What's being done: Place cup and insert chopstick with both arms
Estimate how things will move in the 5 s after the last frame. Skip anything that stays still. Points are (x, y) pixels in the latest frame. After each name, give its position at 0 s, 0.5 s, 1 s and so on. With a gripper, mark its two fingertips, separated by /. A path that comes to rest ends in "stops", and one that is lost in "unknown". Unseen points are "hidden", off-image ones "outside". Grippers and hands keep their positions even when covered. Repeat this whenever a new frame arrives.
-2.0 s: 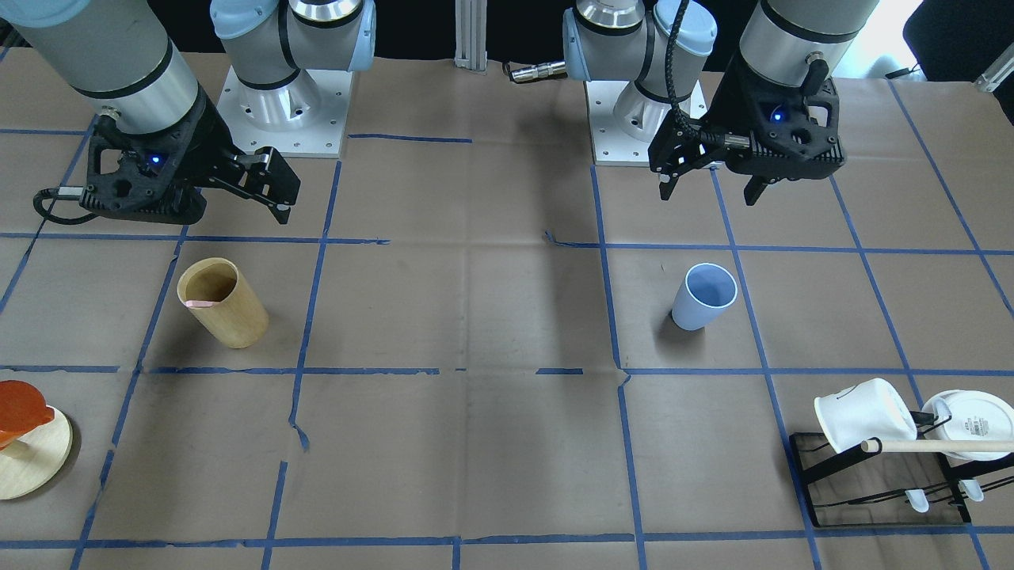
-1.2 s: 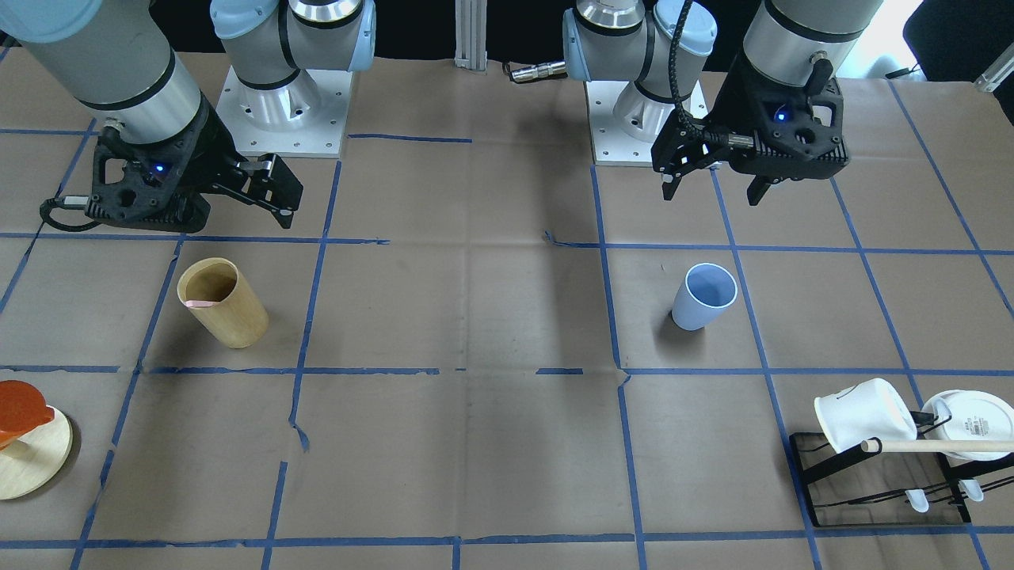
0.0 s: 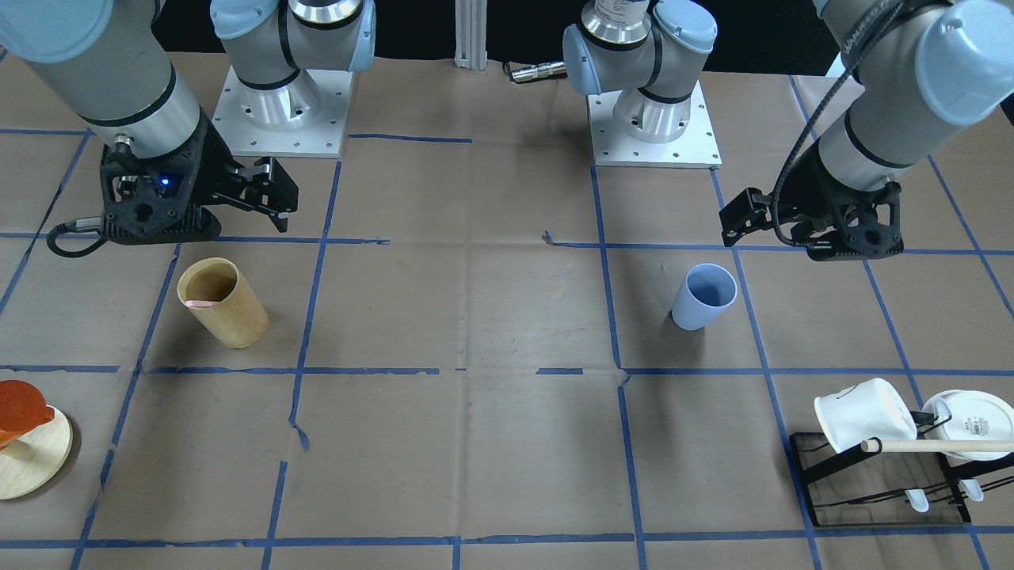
light blue cup: (703, 296) (703, 296) (703, 296) (702, 298) (700, 299) (636, 323) (564, 332) (492, 341) (474, 344) stops
robot's left gripper: (789, 238)/(727, 241) (775, 267)/(720, 270) (758, 280)/(707, 283) (742, 285)/(704, 288) (725, 290)/(723, 290) (662, 313)/(659, 314) (542, 335)/(539, 335) (506, 334)/(503, 335) (502, 333)/(493, 334) (527, 323)/(474, 327) (579, 286)/(511, 288)
robot's right gripper: (281, 227)/(201, 231) (262, 255)/(180, 269) (257, 272)/(178, 292) (256, 279)/(180, 301) (252, 290)/(178, 312) (238, 288)/(164, 310) (232, 289)/(160, 310) (224, 295)/(170, 310) (209, 304)/(186, 310) (201, 309)/(189, 313) (194, 309)/(187, 311)

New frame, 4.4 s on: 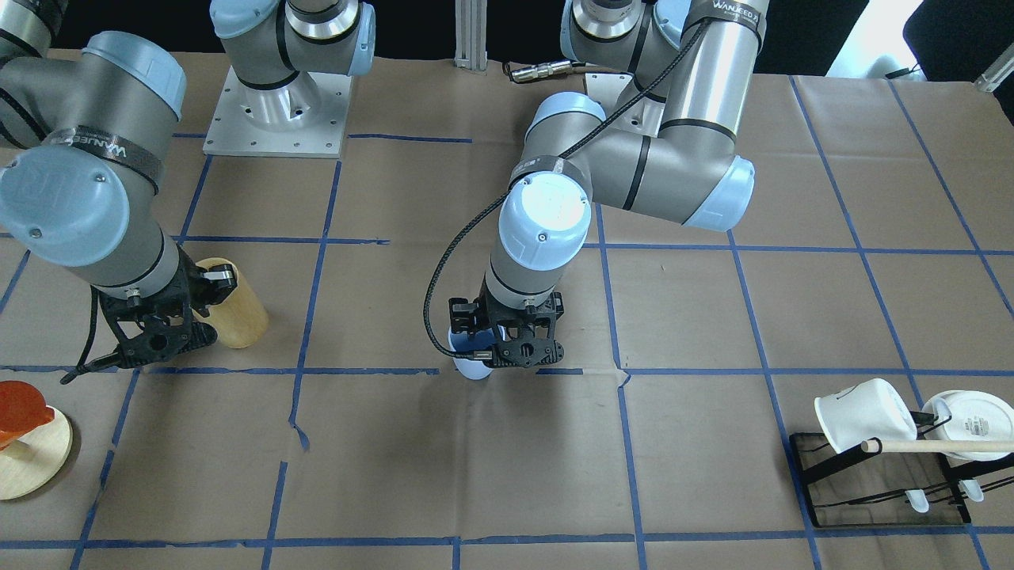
pink chopstick: hidden hidden hidden (213, 304) (242, 279) (275, 256) (350, 271) (425, 286) (469, 298) (474, 305) (479, 322)
robot's left gripper: (519, 329)/(475, 332) (561, 295)/(495, 299) (634, 266)/(558, 261) (706, 212)/(629, 211) (734, 197)/(658, 193) (737, 196)/(661, 192) stops
robot's right gripper: (203, 309)/(188, 313) (195, 309)/(187, 311) (190, 311)/(182, 313) (173, 304)/(165, 306) (154, 272)/(144, 274) (260, 236)/(250, 238) (401, 254)/(392, 255) (465, 279)/(456, 281) (468, 292)/(460, 293) (479, 288)/(472, 289) (479, 293)/(467, 295)

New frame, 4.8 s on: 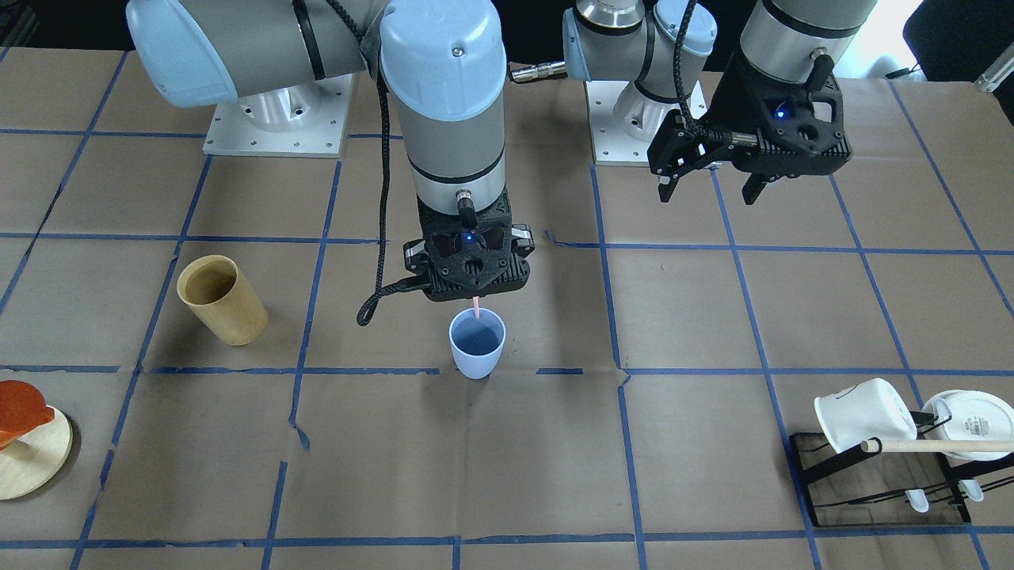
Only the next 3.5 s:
pink chopstick: (477, 309) (481, 342) (483, 358) stops
robot's right gripper: (478, 292)/(469, 293) (492, 296)/(457, 299) (488, 301)/(411, 306) (429, 305)/(350, 311) (335, 239)/(256, 244) (283, 198)/(204, 197) (286, 182)/(209, 181) (290, 181)/(214, 177)

